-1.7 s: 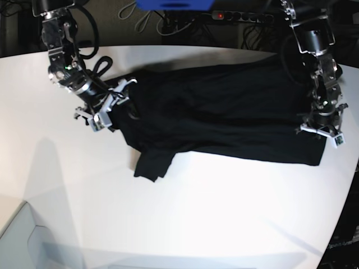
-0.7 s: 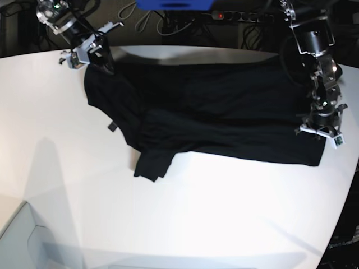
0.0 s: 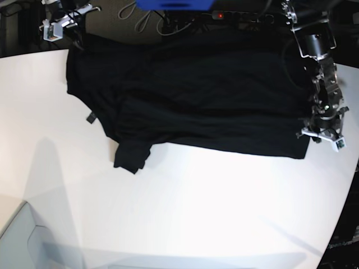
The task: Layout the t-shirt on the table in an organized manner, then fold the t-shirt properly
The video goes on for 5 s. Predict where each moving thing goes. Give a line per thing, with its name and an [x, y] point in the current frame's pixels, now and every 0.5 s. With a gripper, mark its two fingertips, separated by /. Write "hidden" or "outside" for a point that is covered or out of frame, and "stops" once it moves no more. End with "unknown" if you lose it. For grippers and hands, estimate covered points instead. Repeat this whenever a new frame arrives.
black t-shirt: [194, 96] [195, 96] [197, 97] [198, 101] [202, 112] [200, 127] stops
robot's left gripper: [324, 139]/[316, 144] [310, 148]/[300, 152] [294, 131]/[285, 136] [299, 139]/[291, 144] [310, 148]/[302, 152] [315, 151]/[306, 156] [314, 164]/[304, 169] [303, 133]/[295, 138] stops
robot's right gripper: [84, 49]/[84, 49] [90, 68]/[73, 72] [117, 118]/[100, 122] [116, 131]/[102, 133] [107, 146]/[93, 146] [78, 163]/[65, 160] [100, 158]/[84, 158] [111, 135]/[95, 136] [111, 122]/[96, 123] [103, 120]/[103, 120] [93, 112]/[86, 112]

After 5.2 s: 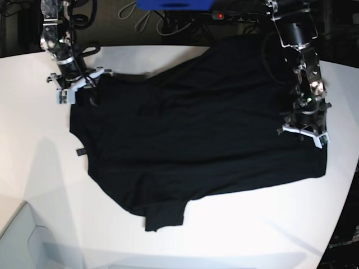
black t-shirt: [200, 129] [200, 129] [201, 129] [192, 126] [191, 131] stops
robot's left gripper: [305, 135]/[296, 139] [304, 135]/[296, 140] [304, 136]/[296, 140] [302, 152]/[293, 157] [287, 200]/[278, 203] [294, 185]/[284, 189] [292, 150]/[283, 154] [292, 150]/[283, 153] [292, 150]/[283, 153] [293, 154]/[284, 157] [292, 156]/[283, 160]
robot's right gripper: [98, 105]/[85, 106] [95, 99]/[93, 99] [91, 107]/[90, 107] [85, 84]/[84, 84] [98, 109]/[88, 109] [96, 107]/[85, 109] [109, 109]/[99, 110] [103, 112]/[102, 112] [103, 114]/[102, 114] [110, 55]/[109, 56] [92, 50]/[91, 51]

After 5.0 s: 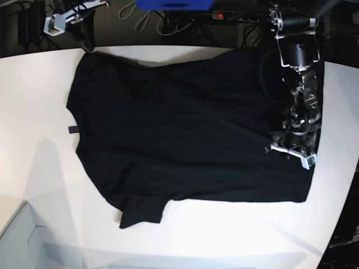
black t-shirt: [192, 131] [192, 131] [192, 131] [191, 130] [188, 121] [187, 121] [186, 121] [187, 121] [191, 122] [187, 134] [180, 147]
robot's left gripper: [292, 156]/[283, 160] [292, 155]/[283, 159] [292, 155]/[283, 159] [292, 155]/[283, 159] [293, 158]/[284, 162] [293, 158]/[284, 162] [295, 148]/[286, 151] [308, 114]/[300, 119] [312, 119]/[304, 124] [311, 137]/[303, 142] [297, 160]/[289, 165]
robot's right gripper: [92, 50]/[91, 51] [122, 51]/[100, 61] [123, 66]/[104, 73] [110, 46]/[109, 46] [91, 20]/[91, 20] [99, 19]/[85, 24] [66, 31]/[48, 31] [39, 66]/[23, 63] [90, 95]/[71, 97] [123, 108]/[103, 113] [103, 141]/[84, 144]

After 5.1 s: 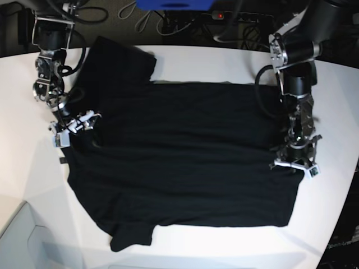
robot's left gripper: [294, 163]/[286, 167] [305, 152]/[296, 157] [313, 115]/[304, 119] [317, 91]/[299, 99] [303, 98]/[302, 98] [301, 98]/[300, 98] [301, 98]/[300, 98] [301, 97]/[300, 97] [301, 97]/[300, 97] [297, 97]/[296, 98] [303, 129]/[303, 130]
robot's right gripper: [100, 143]/[82, 146] [93, 141]/[71, 145] [102, 95]/[80, 99] [102, 88]/[80, 93] [107, 76]/[84, 82] [117, 50]/[95, 56] [118, 53]/[97, 56] [107, 58]/[86, 61] [108, 59]/[104, 60] [102, 72]/[101, 73] [91, 101]/[90, 102]

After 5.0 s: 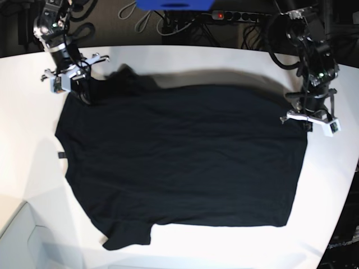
black t-shirt: [177, 155] [177, 167] [177, 172] [177, 174] [177, 175] [176, 175] [176, 175] [177, 174] [177, 174] [175, 163] [169, 156]
robot's left gripper: [303, 129]/[303, 130] [303, 146]/[302, 147] [298, 151]/[298, 152] [302, 165]/[302, 166] [306, 163]/[299, 169] [319, 157]/[303, 168] [313, 141]/[298, 151] [301, 144]/[300, 145] [301, 144]/[300, 145] [308, 130]/[307, 131] [317, 146]/[316, 147]
robot's right gripper: [91, 101]/[90, 102] [89, 130]/[87, 130] [91, 148]/[90, 148] [92, 154]/[91, 154] [104, 147]/[89, 150] [74, 142]/[57, 144] [76, 127]/[58, 128] [71, 117]/[54, 119] [75, 125]/[60, 125] [55, 109]/[53, 110] [40, 117]/[38, 117]

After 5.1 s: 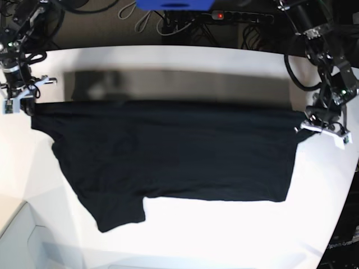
black t-shirt: [167, 155] [170, 130] [171, 124] stops
robot's left gripper: [314, 133]/[312, 134] [311, 97]/[309, 97] [311, 90]/[309, 90] [318, 90]/[308, 95] [324, 111]/[314, 116] [341, 148]/[331, 155] [348, 150]/[330, 164] [343, 149]/[320, 170] [327, 175]/[301, 188] [306, 176]/[277, 182] [296, 172]/[284, 175]
robot's right gripper: [32, 113]/[30, 113] [43, 78]/[41, 77] [47, 70]/[45, 70] [51, 71]/[33, 71] [30, 91]/[13, 87] [70, 142]/[51, 145] [98, 176]/[81, 178] [90, 175]/[73, 174] [89, 173]/[78, 173] stops

